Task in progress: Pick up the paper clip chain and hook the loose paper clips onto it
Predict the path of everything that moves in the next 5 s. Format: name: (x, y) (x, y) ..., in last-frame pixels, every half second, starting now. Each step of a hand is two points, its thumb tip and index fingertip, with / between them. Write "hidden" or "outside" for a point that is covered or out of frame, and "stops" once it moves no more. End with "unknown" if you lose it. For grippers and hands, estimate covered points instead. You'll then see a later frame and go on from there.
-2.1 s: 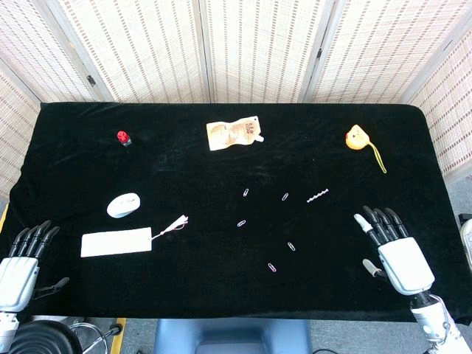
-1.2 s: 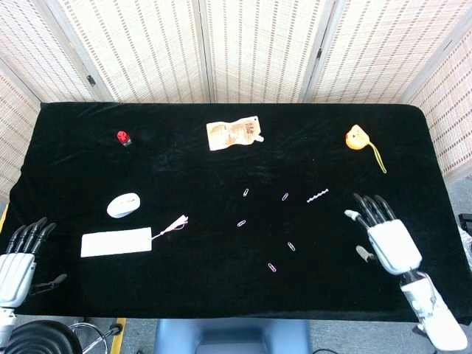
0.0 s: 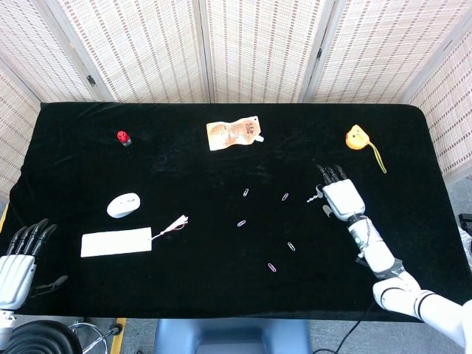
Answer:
silver beaded chain: (318, 195) (318, 195) (318, 195) (318, 195) (318, 195) (317, 194) (316, 191) (315, 190) (312, 190) (310, 191) (303, 191)
left robot hand: (67, 277)/(56, 225) (63, 277)/(51, 224) stops
right robot hand: (324, 206)/(320, 197) (313, 201)/(311, 193) (310, 201)/(308, 195) (310, 201)/(309, 197) (309, 201)/(309, 197) (308, 198)/(308, 195) (308, 195)/(307, 192) (308, 194)/(307, 190) (309, 193)/(308, 189) (308, 193)/(306, 188) (302, 193)/(301, 189)

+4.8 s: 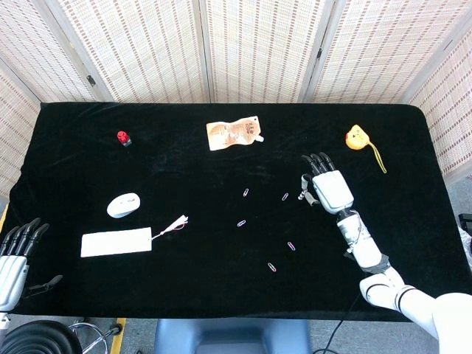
silver beaded chain: (307, 191) (297, 191) (291, 190) (287, 195) (285, 205) (286, 220) (291, 232) (295, 238) (288, 246) (278, 255) (272, 262)
pale purple paper clip: (285, 197) (285, 197) (283, 197) (280, 203) (278, 213) (280, 228) (283, 239) (287, 244) (279, 253) (268, 264) (263, 270)
pale pink paper clip: (291, 246) (291, 246) (291, 246) (291, 246) (291, 246) (291, 246) (291, 246) (291, 246) (284, 254) (274, 264) (268, 270)
left robot hand: (62, 276)/(49, 224) (60, 276)/(45, 224) (56, 276)/(40, 223) (58, 275)/(42, 223) (59, 275)/(45, 222) (60, 274)/(46, 222) (62, 274)/(50, 223) (64, 274)/(53, 223) (63, 274)/(52, 223) (60, 275)/(46, 223) (55, 277)/(39, 225)
right robot hand: (305, 193)/(305, 189) (297, 193)/(296, 189) (290, 193)/(289, 188) (286, 198)/(285, 193) (284, 208)/(283, 204) (285, 223)/(282, 219) (290, 235)/(287, 231) (296, 241)/(294, 237) (287, 248)/(285, 244) (277, 257)/(275, 253) (271, 264)/(269, 260)

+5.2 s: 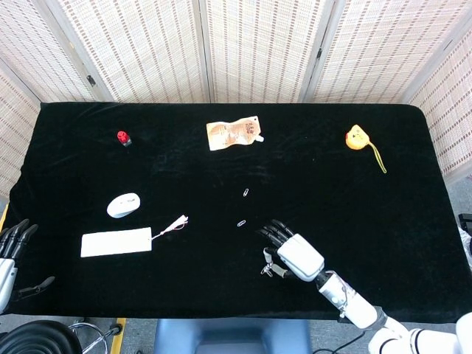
silver beaded chain: (272, 263) (272, 262) (281, 255) (288, 249) (300, 247) (314, 248) (330, 249) (347, 248) (358, 246) (363, 244) (358, 240)
pale purple paper clip: (264, 271) (265, 265) (274, 260) (282, 252) (292, 249) (306, 250) (322, 253) (337, 254) (347, 250) stops
pale pink paper clip: (268, 271) (268, 268) (276, 260) (284, 253) (295, 251) (309, 252) (325, 255) (340, 255) (350, 253) (355, 251) (350, 249)
pink paper clip: (269, 273) (269, 270) (277, 261) (285, 254) (296, 252) (311, 253) (327, 256) (343, 257) (353, 254) (358, 252) (347, 251)
left robot hand: (55, 277)/(38, 225) (55, 277)/(38, 225) (56, 276)/(40, 224) (58, 276)/(43, 224) (61, 275)/(48, 223) (66, 274)/(56, 222) (72, 271)/(65, 220) (79, 269)/(77, 218) (82, 268)/(81, 217) stops
right robot hand: (271, 265)/(269, 262) (271, 265)/(269, 262) (279, 258)/(277, 254) (287, 252)/(285, 248) (300, 250)/(298, 246) (315, 251)/(313, 246) (331, 252)/(329, 248) (350, 250)/(349, 246) (361, 248)/(360, 243) (367, 246)/(366, 241) (374, 250)/(373, 209)

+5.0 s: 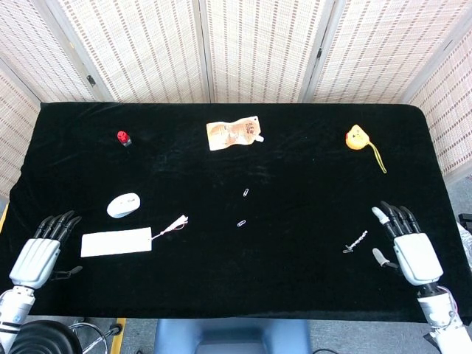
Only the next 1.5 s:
right robot hand: (374, 250)/(373, 209) (386, 251)/(386, 209) (395, 253)/(396, 209) (397, 253)/(398, 209)

